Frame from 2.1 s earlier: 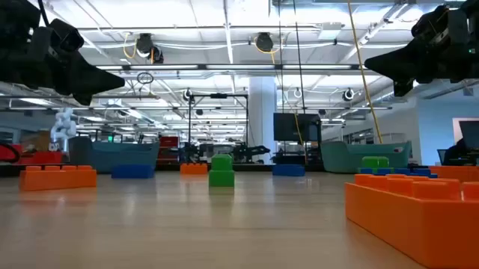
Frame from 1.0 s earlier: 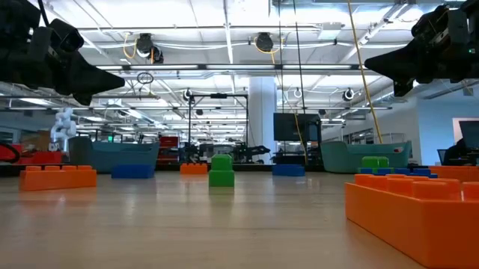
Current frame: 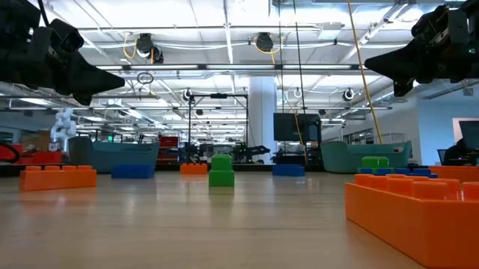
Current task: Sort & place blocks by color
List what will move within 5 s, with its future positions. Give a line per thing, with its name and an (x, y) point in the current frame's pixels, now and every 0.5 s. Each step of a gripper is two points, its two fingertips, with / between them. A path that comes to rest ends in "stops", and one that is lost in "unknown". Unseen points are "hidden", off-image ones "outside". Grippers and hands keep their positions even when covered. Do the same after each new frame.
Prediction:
robot's left gripper: (125, 83)/(125, 82) (125, 83)/(125, 82) (125, 83)/(125, 82) (125, 83)/(125, 82) (126, 80)/(125, 79) (126, 79)/(125, 78) (128, 76)/(126, 70) (131, 73)/(129, 58) (153, 81)/(155, 74) (179, 71)/(181, 65) (177, 78)/(180, 71)
robot's right gripper: (367, 69)/(367, 69) (367, 69)/(367, 69) (367, 69)/(367, 69) (367, 69)/(367, 69) (367, 64)/(367, 64) (367, 62)/(367, 62) (365, 70)/(364, 73) (357, 53)/(356, 61) (339, 91)/(340, 94) (339, 94)/(334, 98) (316, 85)/(315, 88)

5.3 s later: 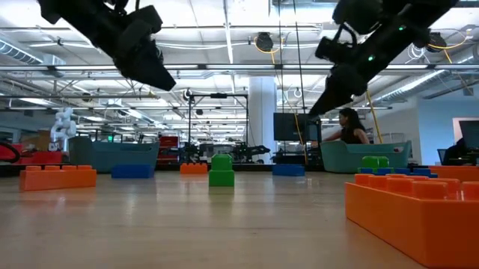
robot's left gripper: (173, 90)/(176, 86) (194, 92)/(203, 91) (208, 85)/(221, 82) (203, 90)/(215, 91) (205, 86)/(217, 87) (205, 88)/(218, 89) (207, 89)/(219, 90) (209, 87)/(221, 88) (210, 86)/(222, 87) stops
robot's right gripper: (310, 115)/(312, 112) (282, 123)/(290, 121) (281, 128)/(290, 125) (287, 133)/(297, 131) (285, 136)/(295, 135) (291, 141)/(301, 140) (288, 140)/(298, 140) (294, 146)/(304, 146) (283, 130)/(292, 131) (283, 128)/(293, 129) (280, 122)/(290, 124)

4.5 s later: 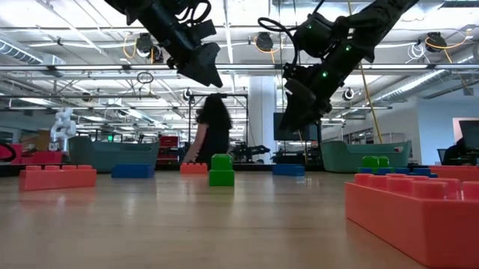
blue block: (288, 170) (288, 170) (287, 169) (285, 169) (308, 153) (372, 112) (436, 71) hidden hidden hidden hidden
robot's left gripper: (211, 84)/(222, 86) (211, 83)/(223, 84) (210, 86)/(221, 87) (209, 86)/(220, 89) (209, 87)/(219, 89) (207, 88)/(218, 91) (207, 88)/(218, 91) (202, 94)/(213, 96) (201, 94)/(212, 96) (201, 94)/(213, 96) (204, 92)/(216, 93)
robot's right gripper: (283, 128)/(293, 129) (280, 122)/(290, 124) (282, 155)/(293, 154) (289, 174)/(298, 171) (292, 174)/(295, 171) (324, 138)/(322, 137) (432, 41)/(416, 55) outside outside outside outside

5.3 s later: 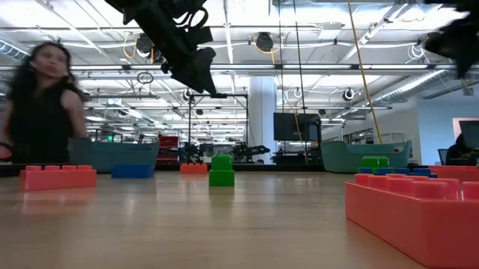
orange block: (194, 169) (194, 169) (194, 169) (194, 169) (194, 169) (195, 169) (193, 155) (185, 130) (164, 117) (137, 133) (118, 148)
robot's left gripper: (203, 92)/(215, 93) (201, 103)/(212, 102) (187, 138)/(196, 140) (188, 154)/(193, 157) (188, 161)/(192, 164) (185, 170)/(189, 173) (186, 163)/(188, 165) (169, 134)/(171, 136) (152, 113)/(156, 114) (128, 134)/(133, 136) (109, 146)/(119, 151)
robot's right gripper: (477, 58)/(446, 74) (365, 86)/(362, 85) (314, 65)/(315, 67) (311, 63)/(313, 64) (312, 63)/(313, 64) (312, 63)/(313, 64) (312, 63)/(313, 64) (315, 69)/(316, 69) (316, 75)/(317, 74) (315, 74)/(317, 73) (313, 70)/(315, 70)

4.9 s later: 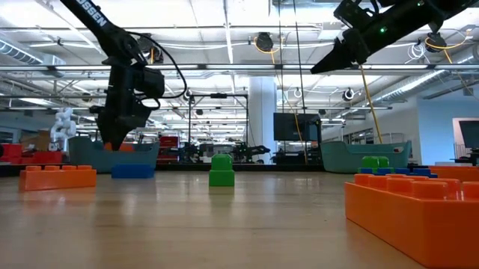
green block: (376, 167) (376, 167) (376, 167) (376, 167) (376, 167) (376, 167) (376, 167) (376, 167) (376, 167) (370, 167) (347, 140)
robot's left gripper: (109, 146)/(116, 151) (109, 145)/(121, 152) (137, 120)/(144, 123) (148, 123)/(141, 121) (134, 144)/(126, 147) (143, 154)/(136, 158) (171, 147)/(167, 151) (176, 144)/(173, 146) (185, 140)/(183, 141) (188, 139)/(185, 140) (241, 71)/(246, 75)
robot's right gripper: (313, 70)/(315, 70) (313, 70)/(315, 70) (315, 74)/(319, 72) (318, 79)/(321, 76) (318, 78)/(321, 76) (331, 98)/(333, 96) (365, 124)/(363, 122) (375, 146)/(366, 140) (385, 176)/(368, 167) (373, 170)/(367, 164) (339, 143)/(339, 139)

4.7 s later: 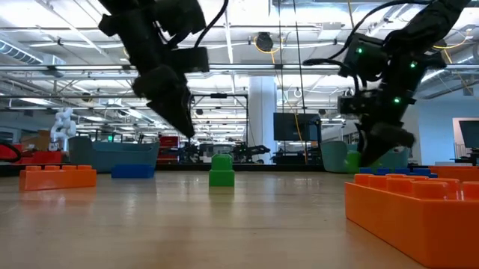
green block: (362, 164) (337, 124) (354, 114) hidden hidden hidden hidden hidden hidden hidden hidden
blue block: (132, 171) (132, 171) (132, 171) (132, 171) (132, 171) (132, 171) (132, 171) (132, 171) (132, 171) (133, 172) (167, 147)
robot's left gripper: (198, 131)/(195, 134) (242, 65)/(250, 68) (226, 89)/(234, 92) (229, 87)/(237, 90) (224, 94)/(230, 97) (164, 126)/(163, 127) (134, 133)/(130, 131) (133, 156)/(128, 156) (131, 174)/(127, 176) (133, 175)/(130, 177) (164, 154)/(164, 154)
robot's right gripper: (358, 161)/(356, 157) (330, 122)/(332, 118) (351, 114)/(355, 111) (353, 119)/(363, 115) (330, 117)/(339, 118) (305, 95)/(306, 97) (310, 101)/(310, 103) (313, 95)/(312, 97) stops

